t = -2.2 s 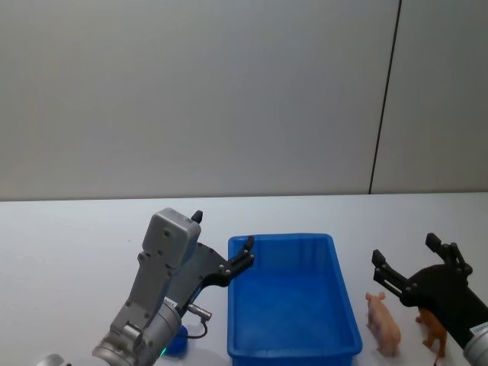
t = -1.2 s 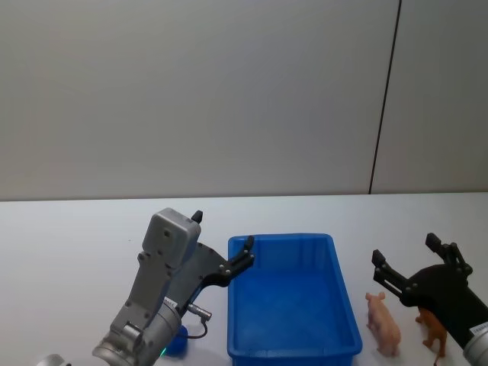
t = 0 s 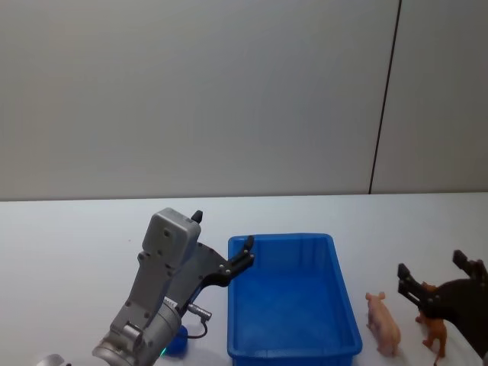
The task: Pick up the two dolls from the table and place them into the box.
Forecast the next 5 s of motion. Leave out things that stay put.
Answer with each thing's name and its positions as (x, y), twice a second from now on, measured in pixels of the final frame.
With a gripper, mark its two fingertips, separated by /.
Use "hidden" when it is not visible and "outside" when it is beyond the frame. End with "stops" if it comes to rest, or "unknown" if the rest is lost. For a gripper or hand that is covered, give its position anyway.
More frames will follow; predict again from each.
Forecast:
brown toy lion: (432, 318) (432, 318) (432, 318) (432, 318) (428, 309) (412, 285) (382, 266) (334, 292) (286, 318) (276, 323) (276, 323)
robot's right gripper: (401, 269)/(453, 255) (421, 292)/(473, 280) (425, 313)/(475, 303) (418, 326)/(458, 318) (419, 324)/(437, 320) (415, 295)/(430, 290) (378, 270)/(392, 264) (317, 277)/(335, 266) (303, 284)/(340, 263) (343, 277)/(388, 259) (376, 286)/(423, 273)

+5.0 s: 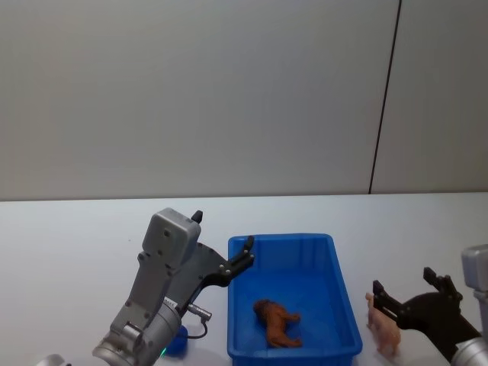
pink toy pig: (384, 324) (384, 324) (384, 324) (382, 319) (374, 296) (345, 288) (296, 330) (276, 347) stops
robot's left gripper: (198, 214)/(247, 239) (198, 214)/(247, 239) (198, 214)/(247, 239) (198, 214)/(247, 239) (198, 214)/(247, 239) (198, 214)/(247, 239) (198, 214)/(247, 239) (198, 214)/(247, 239) (198, 214)/(247, 239) (196, 218)/(244, 241) (175, 240)/(223, 262)
robot's right gripper: (376, 286)/(423, 273) (372, 303)/(418, 291) (362, 323)/(403, 311) (369, 327)/(391, 320) (368, 298)/(385, 292) (338, 265)/(354, 257) (304, 272)/(333, 256) (315, 272)/(358, 253) (356, 268)/(404, 255) (373, 268)/(422, 256) (378, 268)/(428, 257)

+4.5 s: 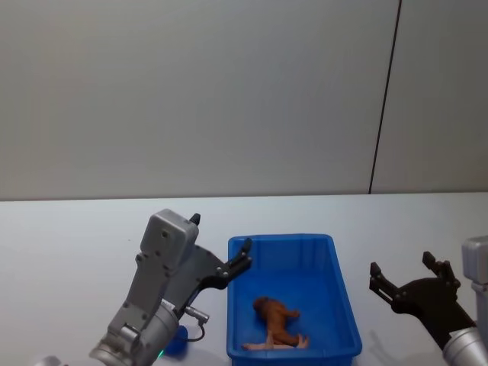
small blue toy: (172, 337) (172, 337) (172, 337) (172, 337) (172, 337) (168, 334) (172, 316) (199, 278) (221, 291) (243, 316) (255, 332)
robot's left gripper: (196, 218)/(244, 241) (175, 240)/(223, 262) (154, 266)/(200, 285) (146, 287)/(190, 304) (150, 307)/(186, 320) (157, 319)/(173, 325) (163, 300)/(175, 305) (194, 259)/(203, 263) (241, 240)/(250, 245) (263, 227)/(292, 247) (266, 222)/(306, 250)

